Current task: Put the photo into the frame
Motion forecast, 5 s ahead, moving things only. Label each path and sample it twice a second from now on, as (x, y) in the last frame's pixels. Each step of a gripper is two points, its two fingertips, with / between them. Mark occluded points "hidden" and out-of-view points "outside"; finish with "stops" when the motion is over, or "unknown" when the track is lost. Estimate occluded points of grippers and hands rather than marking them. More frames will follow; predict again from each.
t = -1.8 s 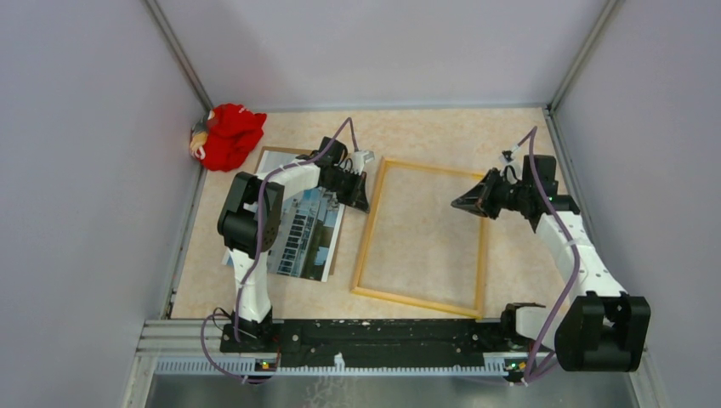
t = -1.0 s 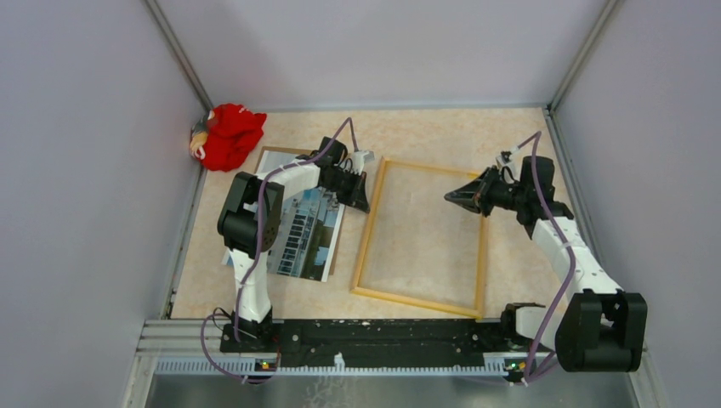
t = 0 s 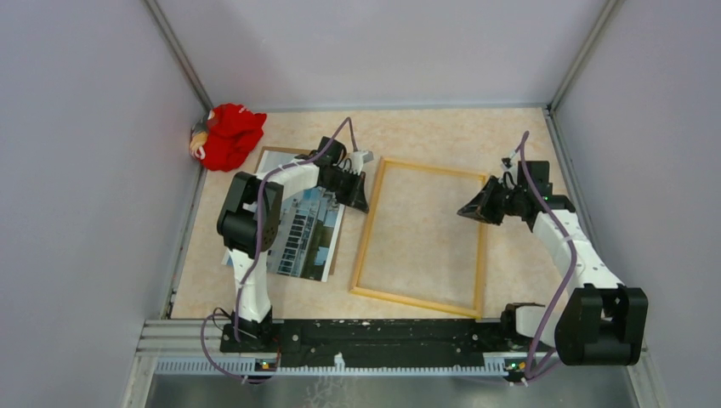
robot's right gripper: (459, 212)/(460, 212) (460, 220)/(460, 220) (453, 219)/(471, 231) (452, 220)/(477, 234) (452, 223)/(477, 237) (451, 222)/(479, 233) (450, 223)/(482, 230) (450, 223)/(482, 230) (449, 225)/(481, 231) (449, 226)/(481, 231) (448, 220)/(480, 221)

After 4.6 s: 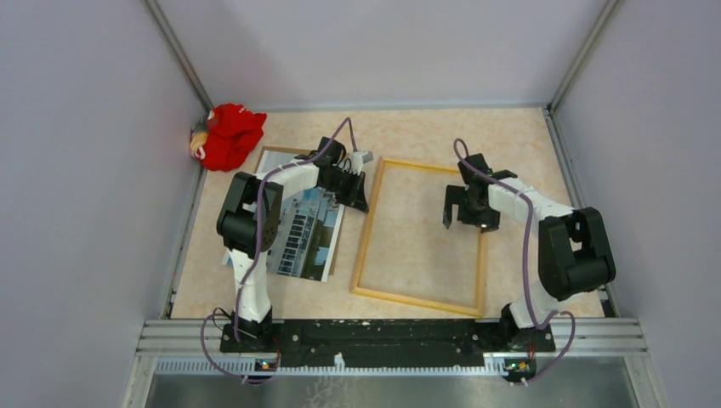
wooden picture frame: (426, 233) (425, 233) (425, 233) (425, 232) (421, 229) (425, 220) stops
clear glass pane: (426, 233) (425, 233) (425, 233) (425, 232) (421, 229) (425, 220) stops
robot's left gripper: (368, 212)/(368, 212) (368, 212)/(368, 212) (368, 211)/(368, 211) (363, 215)/(363, 215) (355, 223)/(355, 223) (362, 213)/(362, 213) (364, 199)/(364, 199) (367, 178)/(367, 178) (260, 152)/(277, 154) (232, 196)/(241, 197) (239, 204)/(248, 205)
robot's right gripper: (449, 226)/(481, 230) (447, 221)/(480, 222) (458, 229)/(469, 231) (464, 221)/(492, 236) (461, 202)/(484, 221) (457, 181)/(479, 201) (458, 174)/(479, 193) (461, 177)/(484, 196) (388, 161)/(418, 169) (323, 208)/(351, 210) (328, 209)/(354, 213)

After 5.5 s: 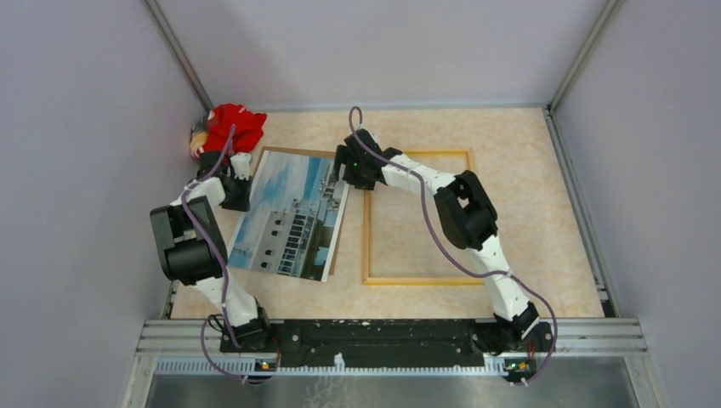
photo of a white building: (293, 213) (293, 213) (293, 213) (292, 214) (321, 198) (391, 160) (496, 185) (471, 220) (452, 225) (438, 223) (434, 220)
robot's left gripper: (242, 207)/(249, 208) (244, 206)/(251, 208) (246, 205)/(253, 206) (247, 205)/(254, 206) (234, 194)/(260, 197) (232, 173)/(260, 177) (253, 175)/(279, 181) (253, 180)/(279, 185) stops
robot's right gripper: (331, 181)/(355, 187) (329, 180)/(350, 184) (321, 183)/(344, 183) (321, 191)/(338, 191) (334, 188)/(334, 188) (424, 129)/(424, 129) (490, 125)/(490, 125) (420, 187)/(420, 187) (403, 182)/(403, 182) (407, 176)/(407, 176) (414, 170)/(414, 171)

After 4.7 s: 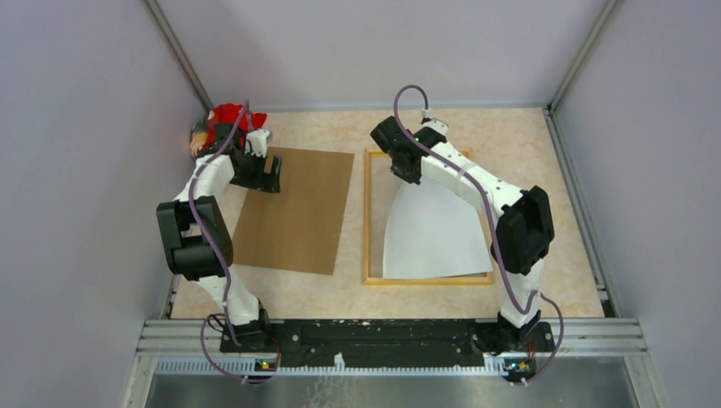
robot's left gripper: (253, 185)/(279, 190) (253, 185)/(279, 190) (253, 185)/(279, 191) (253, 186)/(279, 191) (253, 186)/(279, 191) (253, 186)/(279, 192) (250, 186)/(276, 192) (215, 179)/(241, 184) (215, 194)/(236, 198) (225, 194)/(246, 198) (228, 192)/(247, 196)
robot's right gripper: (411, 173)/(411, 173) (413, 173)/(413, 173) (411, 175)/(411, 175) (409, 172)/(409, 172) (413, 181)/(413, 181) (388, 171)/(417, 183) (380, 173)/(410, 182) (337, 180)/(368, 186) (325, 202)/(354, 208) (321, 199)/(349, 208) (318, 196)/(343, 208)

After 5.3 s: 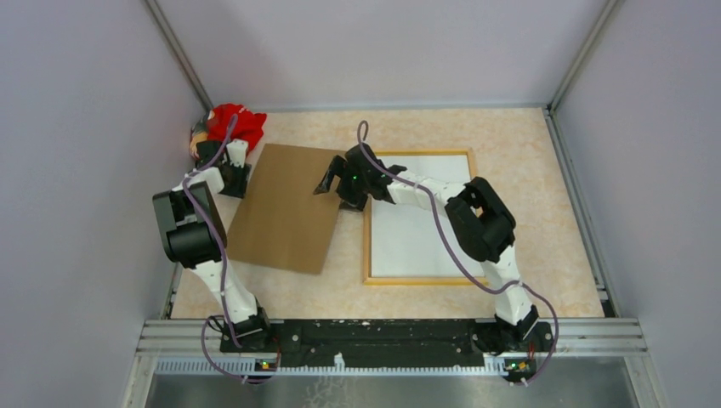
brown backing board: (290, 206) (277, 188) (286, 191) (305, 182) (336, 146) (344, 137) (344, 136) (344, 135) (350, 147) (354, 166) (347, 168)
robot's left gripper: (228, 191)/(245, 194) (237, 190)/(253, 194) (245, 192)/(260, 196) (251, 184)/(274, 191) (284, 150)/(300, 180) (290, 163)/(301, 193) (292, 167)/(292, 167) (286, 152)/(286, 152) (288, 158)/(288, 158) (289, 172)/(289, 172) (290, 178)/(290, 178)
robot's right gripper: (314, 192)/(337, 206) (288, 158)/(300, 170) (294, 167)/(310, 178) (327, 181)/(327, 181) (375, 125)/(375, 126) (372, 136)/(372, 136) (372, 135)/(373, 139) (379, 113)/(398, 118) (414, 163)/(430, 128) (393, 180)/(398, 145) (383, 170)/(383, 168)

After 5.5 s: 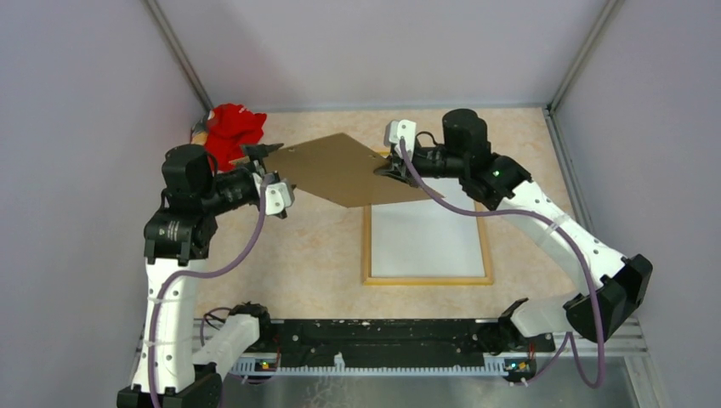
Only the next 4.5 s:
brown backing board: (348, 172) (381, 177) (414, 182) (441, 187) (436, 194) (432, 200) (429, 203) (427, 202) (423, 204) (419, 205)
robot's left gripper: (283, 145)/(296, 184) (268, 98)/(297, 135) (275, 98)/(303, 130) (293, 143)/(314, 167) (299, 152)/(319, 175) (302, 155)/(321, 178) (302, 160)/(321, 182) stops
robot's right gripper: (375, 168)/(375, 167) (369, 126)/(369, 126) (437, 124)/(437, 124) (473, 155)/(473, 156) (468, 166)/(468, 166) (460, 172)/(460, 172) (457, 176)/(457, 176) (456, 175)/(456, 175) (451, 178)/(451, 178) (440, 185)/(443, 188)

